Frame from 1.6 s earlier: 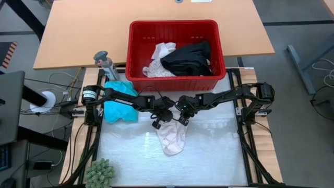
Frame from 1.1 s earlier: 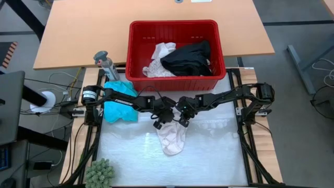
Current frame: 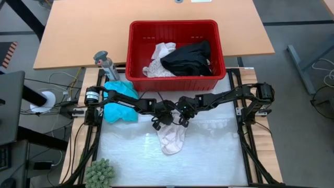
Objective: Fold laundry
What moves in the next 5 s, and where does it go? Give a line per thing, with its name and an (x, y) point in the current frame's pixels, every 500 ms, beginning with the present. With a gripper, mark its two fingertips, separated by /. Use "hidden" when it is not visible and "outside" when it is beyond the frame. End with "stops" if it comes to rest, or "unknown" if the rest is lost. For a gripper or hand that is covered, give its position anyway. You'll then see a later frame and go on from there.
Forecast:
robot's left gripper: (172, 119)/(172, 120) (172, 119)/(172, 119) (175, 117)/(173, 120) (176, 120)/(172, 125) (176, 122)/(172, 127) (173, 124)/(169, 129) (174, 119)/(171, 123) (171, 125)/(168, 129) (171, 117)/(168, 123) stops

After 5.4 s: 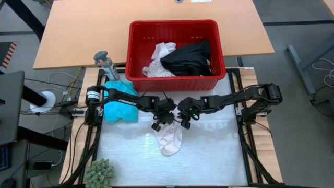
robot's left gripper: (170, 122)/(170, 122) (170, 123)/(170, 123) (171, 124)/(171, 124) (172, 124)/(172, 124) (170, 119)/(170, 119) (165, 122)/(165, 122) (164, 121)/(164, 121) (167, 121)/(164, 126) (167, 126)/(165, 132) (167, 134)/(166, 139) (165, 139)/(164, 145)

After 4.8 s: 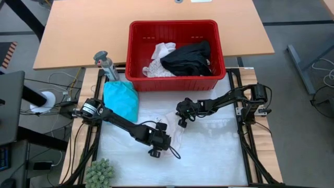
robot's left gripper: (166, 138)/(165, 143) (164, 140)/(163, 146) (165, 128)/(164, 134) (160, 123)/(161, 129) (157, 130)/(158, 136) (156, 130)/(157, 135) (156, 131)/(157, 136) (157, 132)/(157, 137) (161, 132)/(162, 137) (164, 133)/(165, 137) (159, 137)/(159, 142)
robot's right gripper: (178, 115)/(178, 115) (178, 114)/(178, 114) (175, 115)/(176, 113) (176, 116)/(178, 112) (179, 112)/(181, 108) (179, 114)/(182, 110) (182, 113)/(182, 112) (178, 113)/(178, 113) (174, 114)/(174, 114) (170, 117)/(170, 117) (166, 119)/(166, 119)

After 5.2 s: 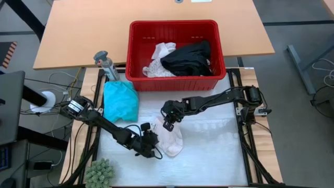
pale pink garment: (169, 135) (168, 136) (168, 137) (168, 139) (167, 140) (164, 139) (163, 139) (163, 139) (165, 139) (171, 138) (173, 138)
robot's left gripper: (158, 136)/(159, 141) (160, 136)/(161, 141) (163, 135)/(164, 140) (163, 136)/(164, 141) (165, 146)/(165, 151) (150, 137)/(150, 142) (146, 135)/(148, 140) (144, 136)/(147, 141) (150, 141)/(151, 146) (159, 142)/(161, 147) (161, 142)/(162, 147)
robot's right gripper: (165, 119)/(165, 119) (162, 120)/(162, 120) (160, 123)/(160, 123) (157, 132)/(158, 131) (157, 135)/(157, 131) (162, 133)/(163, 128) (159, 136)/(159, 130) (156, 138)/(156, 133) (156, 135)/(156, 129) (161, 136)/(161, 131) (163, 137)/(163, 131)

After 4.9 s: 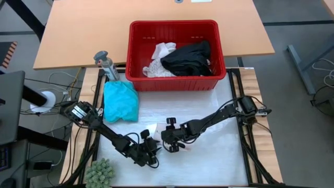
robot's left gripper: (161, 142)/(162, 147) (161, 142)/(162, 147) (161, 142)/(162, 147) (161, 142)/(162, 147) (161, 141)/(162, 146) (162, 141)/(163, 146) (164, 146)/(165, 151) (163, 145)/(163, 151) (159, 134)/(161, 139) (162, 135)/(164, 140) (164, 144)/(165, 145)
robot's right gripper: (164, 137)/(163, 132) (163, 137)/(163, 131) (164, 135)/(163, 133) (160, 133)/(160, 133) (159, 135)/(159, 135) (159, 139)/(159, 138) (160, 145)/(159, 143) (160, 147)/(158, 141) (162, 141)/(161, 136) (167, 136)/(167, 135) (167, 136)/(167, 135)

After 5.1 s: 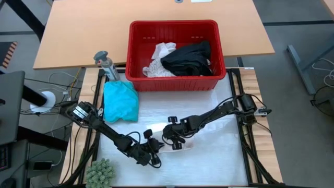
robot's right gripper: (167, 136)/(167, 135) (168, 134)/(168, 134) (170, 134)/(170, 134) (170, 134)/(170, 134) (170, 134)/(170, 134) (181, 141)/(180, 139) (191, 154)/(188, 147) (193, 148)/(191, 140) (191, 140)/(191, 140) (185, 140)/(184, 139) (181, 138)/(181, 138)

